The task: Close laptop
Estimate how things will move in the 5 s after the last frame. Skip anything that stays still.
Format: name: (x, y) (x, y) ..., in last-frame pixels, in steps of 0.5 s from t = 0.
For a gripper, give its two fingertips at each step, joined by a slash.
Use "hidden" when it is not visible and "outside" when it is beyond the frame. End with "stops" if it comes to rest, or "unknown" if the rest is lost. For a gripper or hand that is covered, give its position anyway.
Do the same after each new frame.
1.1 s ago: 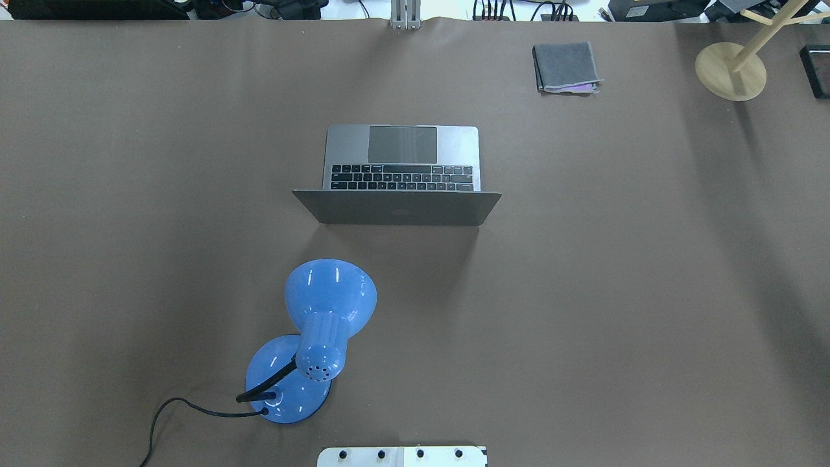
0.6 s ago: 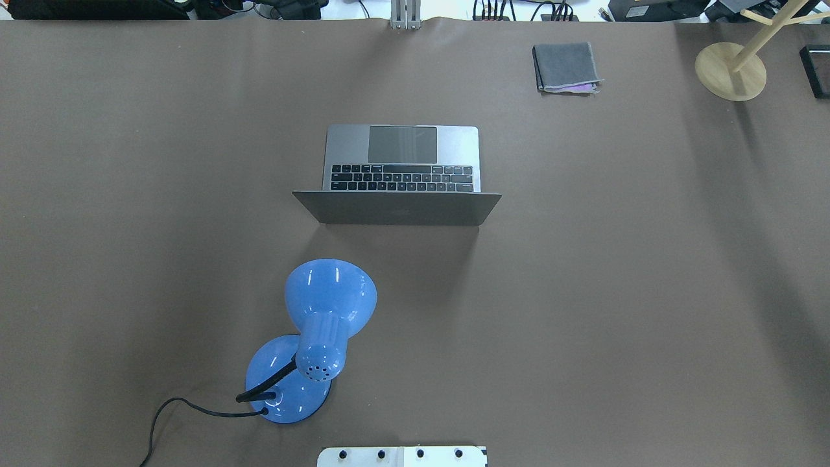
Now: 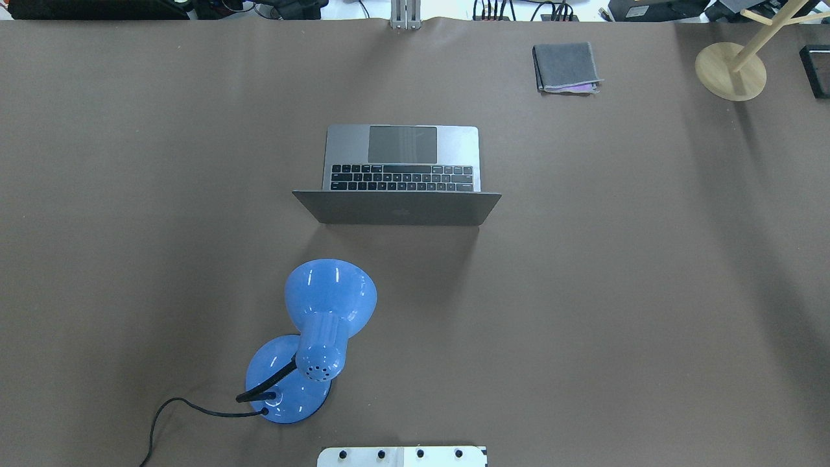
robot's left gripper: outside outside outside outside (137, 195)/(137, 195) (254, 233)/(254, 233) (305, 236)/(305, 236) (322, 229)/(322, 229) (321, 202)/(321, 202) (325, 171)/(325, 171) (331, 133)/(331, 133)
robot's right gripper: outside outside outside (754, 170)/(764, 169) (647, 200)/(647, 200) (571, 211)/(571, 211) (512, 231)/(512, 231) (474, 221)/(474, 221) (463, 196)/(463, 196) (456, 161)/(456, 161) (450, 121)/(450, 121)

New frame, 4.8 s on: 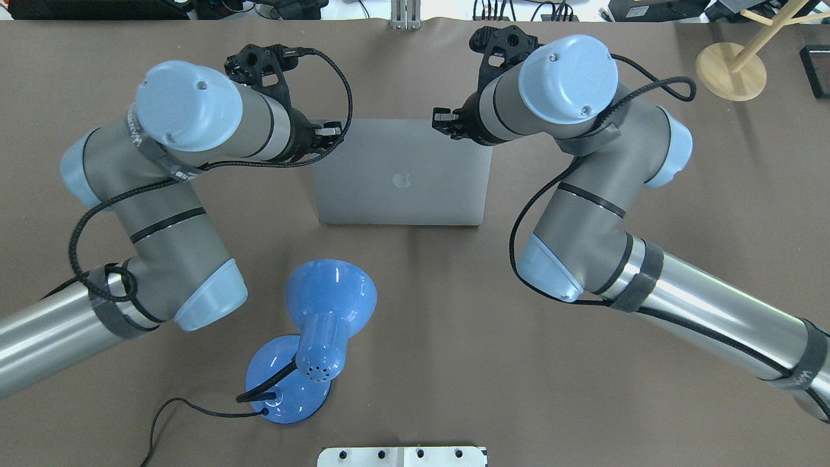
robot's left gripper: (326, 147)/(326, 147) (337, 123)/(337, 123) (333, 126)/(333, 126) (334, 118)/(334, 118) (275, 103)/(275, 103) (88, 121)/(88, 121) outside outside outside outside outside
robot's right gripper: (454, 133)/(454, 133) (444, 117)/(444, 117) (447, 129)/(447, 129) (452, 115)/(452, 115) (541, 71)/(541, 71) (709, 78)/(709, 78) outside outside outside outside outside

